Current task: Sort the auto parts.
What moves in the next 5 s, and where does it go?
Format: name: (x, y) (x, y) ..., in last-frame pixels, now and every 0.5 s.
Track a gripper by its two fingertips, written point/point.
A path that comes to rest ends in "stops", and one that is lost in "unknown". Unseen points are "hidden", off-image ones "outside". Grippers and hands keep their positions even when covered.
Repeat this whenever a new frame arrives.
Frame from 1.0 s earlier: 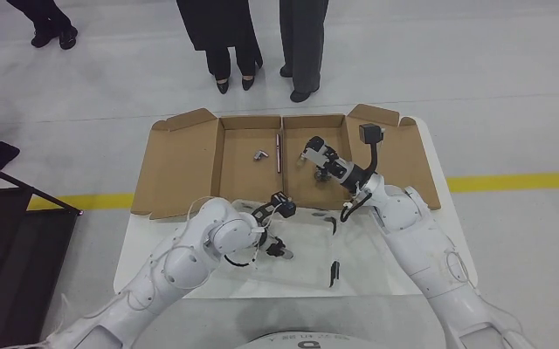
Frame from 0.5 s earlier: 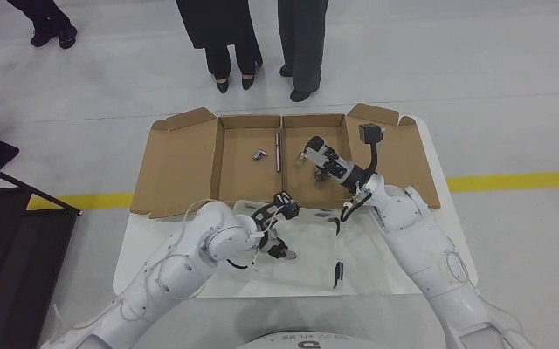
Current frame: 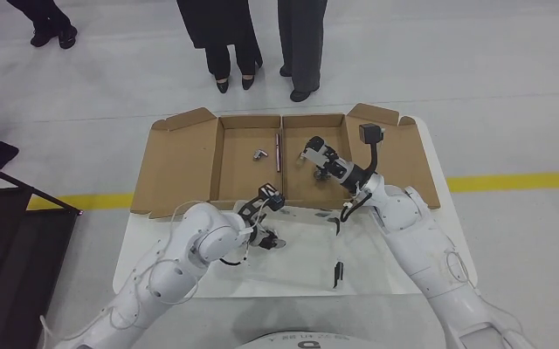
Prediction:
silver metal ring: (270, 235) (270, 235) (270, 235) (271, 233) (273, 230) (270, 226) (263, 222) (260, 220) (255, 210) (247, 187) (252, 152)
robot's left gripper: (259, 217)/(286, 245) (260, 217)/(277, 233) (259, 218)/(275, 232) (261, 220)/(273, 230) (268, 224)/(268, 224) (268, 224)/(268, 225) (260, 213)/(261, 214) (259, 213)/(259, 214) (258, 213)/(259, 213) (247, 181)/(247, 182) (256, 149)/(256, 149)

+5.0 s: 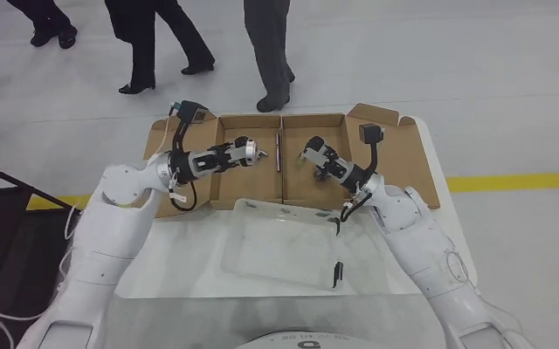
silver metal ring: (252, 152) (262, 154) (264, 155) (239, 109) (244, 115) (258, 128) (270, 138) (275, 142) (276, 140) (293, 127) (316, 103)
robot's left gripper: (256, 149)/(256, 149) (268, 151)/(267, 151) (269, 152)/(269, 152) (236, 105)/(236, 105) (240, 110)/(241, 110) (249, 126)/(249, 126) (266, 136)/(266, 136) (269, 138)/(269, 139) (270, 137)/(271, 138) (231, 127)/(269, 142) (223, 130)/(265, 145)
robot's right gripper: (308, 152)/(308, 141) (308, 152)/(308, 141) (308, 152)/(308, 141) (308, 152)/(308, 141) (308, 152)/(308, 141) (287, 155)/(298, 142) (272, 152)/(283, 141) (271, 141)/(277, 137) (273, 139)/(274, 138) (290, 126)/(291, 126) (318, 97)/(318, 98)

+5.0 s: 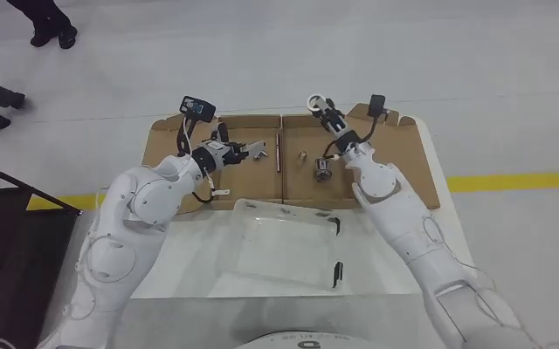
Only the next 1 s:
silver metal ring: (316, 103) (319, 120) (322, 139)
robot's right gripper: (318, 97)/(318, 98) (319, 115)/(320, 116) (319, 128)/(324, 132)

